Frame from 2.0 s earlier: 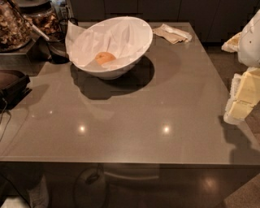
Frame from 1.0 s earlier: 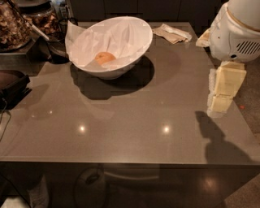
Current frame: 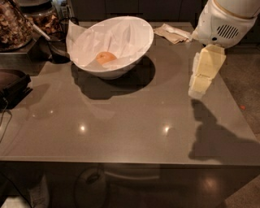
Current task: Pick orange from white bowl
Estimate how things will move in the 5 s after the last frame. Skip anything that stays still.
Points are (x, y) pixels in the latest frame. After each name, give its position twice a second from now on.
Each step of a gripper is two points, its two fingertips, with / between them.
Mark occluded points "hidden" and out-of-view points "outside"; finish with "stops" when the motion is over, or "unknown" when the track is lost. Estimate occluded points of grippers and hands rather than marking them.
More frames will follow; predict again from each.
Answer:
robot gripper: (195, 96)/(190, 38) (182, 81)/(182, 32) (173, 73)/(177, 28) (157, 63)/(163, 21) (142, 54)/(149, 14) (127, 47)/(137, 9) (114, 44)/(126, 8) (109, 46)/(126, 15) (105, 49)/(126, 20) (102, 53)/(125, 25) (97, 54)/(119, 28)

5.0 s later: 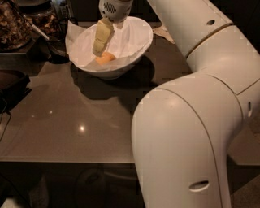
orange: (106, 63) (106, 63) (106, 63) (106, 63) (106, 63) (106, 63) (106, 63) (106, 62) (105, 61) (104, 58) (102, 51)
robot gripper: (97, 54)/(119, 28) (96, 56)/(116, 35) (97, 59)/(115, 41) (98, 61)/(114, 47) (99, 63)/(115, 51) (100, 66)/(115, 55) (101, 67)/(115, 58) (101, 69)/(113, 60) (101, 68)/(112, 60) (100, 67)/(110, 57) (97, 63)/(108, 50)

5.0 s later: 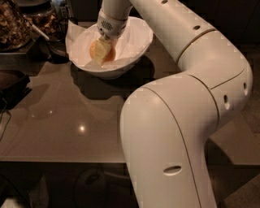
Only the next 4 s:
orange: (102, 51) (102, 50) (104, 48) (106, 48) (107, 47) (109, 50) (113, 58) (112, 58) (113, 63)
robot gripper: (97, 63)/(108, 50) (96, 63)/(108, 49) (100, 61)/(110, 47) (100, 62)/(111, 47) (101, 62)/(112, 47) (102, 66)/(113, 49) (105, 74)/(116, 57) (103, 75)/(114, 58) (100, 81)/(113, 63)

